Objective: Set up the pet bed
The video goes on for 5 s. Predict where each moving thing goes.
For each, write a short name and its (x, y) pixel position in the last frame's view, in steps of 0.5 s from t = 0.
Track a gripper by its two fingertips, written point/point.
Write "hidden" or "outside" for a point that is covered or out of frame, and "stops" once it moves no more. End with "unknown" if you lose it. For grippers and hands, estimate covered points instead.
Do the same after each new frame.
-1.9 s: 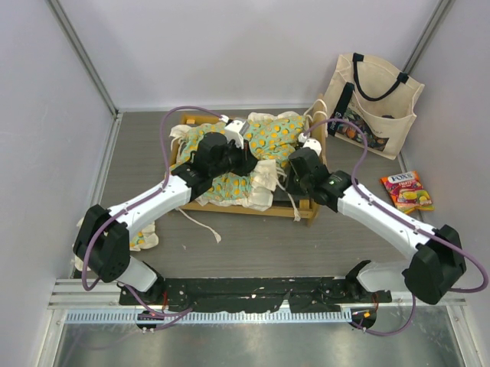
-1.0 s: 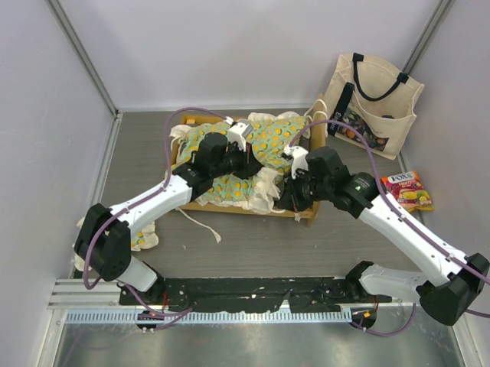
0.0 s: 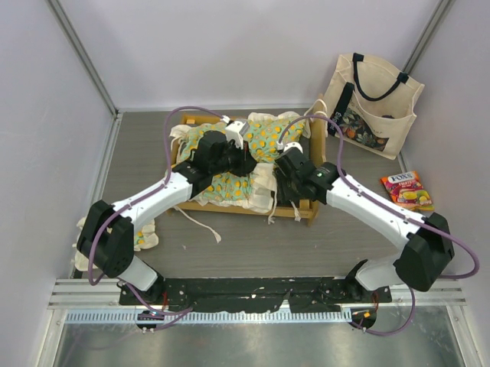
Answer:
lemon-print mattress with ties: (239, 158) (239, 158) (239, 158) (239, 158) (239, 158) (239, 158) (239, 159) (241, 160) (244, 161) (248, 162) (250, 162)
wooden pet bed frame: (248, 166) (248, 166) (248, 166) (248, 166) (248, 166) (248, 166) (249, 166) (250, 166) (253, 166) (257, 166) (258, 166)
robot's left gripper: (258, 164)/(258, 164) (258, 164)/(258, 164) (258, 164)/(258, 164) (257, 164)/(257, 164) (257, 164)/(257, 164) (258, 164)/(258, 164) (258, 164)/(258, 164) (266, 171)/(266, 171) (274, 172)/(274, 172) (290, 178)/(290, 178) (294, 179)/(294, 179)
robot's right gripper: (284, 195)/(296, 192) (280, 190)/(291, 188) (291, 178)/(292, 178) (293, 172)/(294, 172) (293, 166)/(294, 166) (292, 175)/(293, 175) (292, 188)/(293, 188) (291, 203)/(298, 202) (298, 186)/(316, 185) (311, 179)/(331, 182) (335, 153)/(358, 158)

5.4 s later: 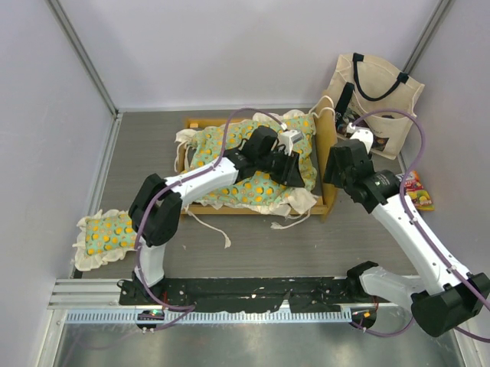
lemon-print mattress with ties: (251, 162) (246, 154) (239, 145) stops
wooden pet bed frame: (259, 166) (251, 155) (245, 148) stops
robot's left gripper: (301, 184)/(305, 186) (282, 171)/(297, 179) (277, 206)/(292, 216) (277, 206)/(292, 211) (289, 203)/(292, 204) (293, 223)/(293, 223) (290, 240)/(290, 240) (290, 248)/(290, 248) (297, 245)/(297, 245) (281, 241)/(294, 250) (271, 185)/(289, 196)
robot's right gripper: (330, 174)/(349, 176) (324, 167)/(328, 167) (315, 152)/(318, 152) (316, 156)/(320, 156) (316, 157)/(320, 157) (318, 156)/(322, 156) (320, 155)/(323, 155) (320, 155)/(323, 155) (313, 157)/(334, 159) (322, 187)/(340, 192) (308, 215)/(323, 221)

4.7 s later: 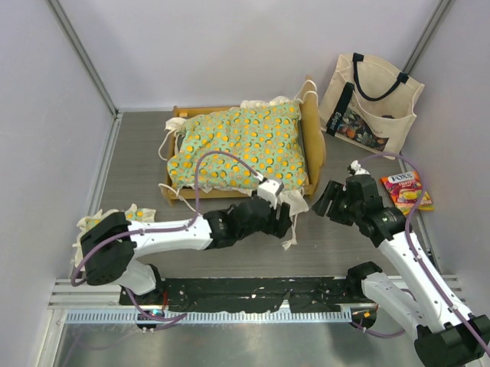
robot's left gripper: (273, 213)/(291, 222) (274, 187)/(289, 202) (278, 186)/(290, 204) (284, 188)/(286, 190) (285, 175)/(285, 175) (281, 172)/(281, 172) (272, 168)/(282, 179) (264, 166)/(282, 181) (257, 164)/(280, 176) (256, 193)/(277, 200) (268, 208)/(285, 212)
robot's right gripper: (314, 207)/(330, 213) (305, 218)/(320, 224) (304, 217)/(318, 223) (304, 218)/(319, 224) (304, 220)/(319, 225) (303, 221)/(318, 227) (298, 224)/(313, 227) (295, 227)/(306, 228) (293, 228)/(301, 229) (295, 225)/(297, 225) (297, 235)/(298, 235)

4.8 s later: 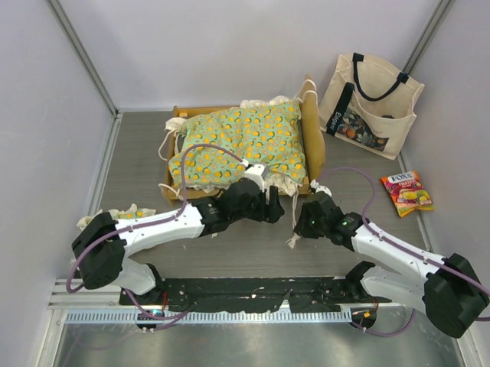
robot's left gripper: (265, 206)/(283, 211) (275, 209)/(290, 211) (289, 209)/(302, 211) (295, 191)/(305, 193) (297, 191)/(305, 192) (299, 192)/(300, 192) (296, 196)/(296, 196) (295, 204)/(295, 204) (296, 206)/(296, 206) (300, 208)/(300, 208) (300, 212)/(307, 216)
robot's right gripper: (295, 230)/(298, 231) (299, 232)/(299, 232) (302, 233)/(302, 233) (302, 234)/(302, 234) (301, 234)/(301, 234) (301, 232)/(302, 233) (305, 221)/(306, 221) (305, 206)/(305, 206) (299, 198)/(299, 199) (292, 199)/(292, 199) (289, 202)/(290, 202)

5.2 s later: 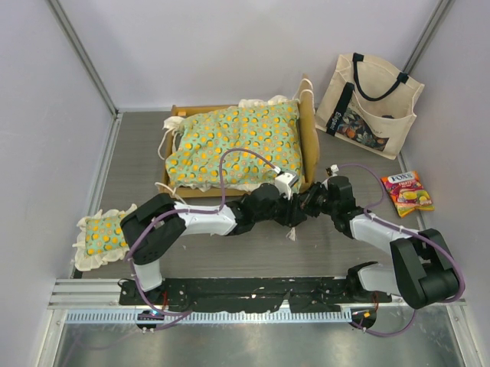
robot's left gripper: (299, 213)/(307, 218) (296, 210)/(308, 217) (292, 208)/(307, 217) (281, 205)/(295, 212) (281, 210)/(289, 212) (283, 206)/(291, 208) (282, 205)/(289, 207) (285, 206)/(288, 206) (287, 205)/(287, 205) (283, 209)/(283, 209) (278, 214)/(278, 214)
robot's right gripper: (288, 202)/(289, 203) (288, 203)/(289, 203) (288, 204)/(289, 204) (288, 204)/(288, 204) (288, 204)/(288, 204) (288, 203)/(288, 204) (288, 203)/(288, 204) (287, 203)/(288, 203) (287, 201)/(290, 203) (295, 203)/(302, 207) (291, 221)/(299, 223)

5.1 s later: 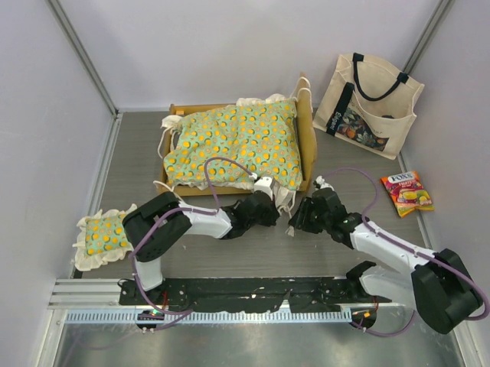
robot's left gripper: (278, 214)/(278, 214) (277, 216)/(278, 216) (269, 217)/(279, 220) (277, 212)/(286, 215) (278, 218)/(278, 218) (279, 217)/(279, 217) (278, 222)/(280, 223) (266, 217)/(266, 217) (267, 220)/(267, 220) (270, 224)/(270, 224) (271, 224)/(271, 224)
robot's right gripper: (291, 222)/(299, 224) (296, 220)/(296, 220) (297, 221)/(297, 221) (297, 221)/(297, 221) (299, 220)/(299, 220) (299, 218)/(300, 218) (299, 218)/(300, 218) (312, 209)/(312, 209) (318, 194)/(322, 196) (296, 212)/(308, 213) (296, 210)/(306, 210)

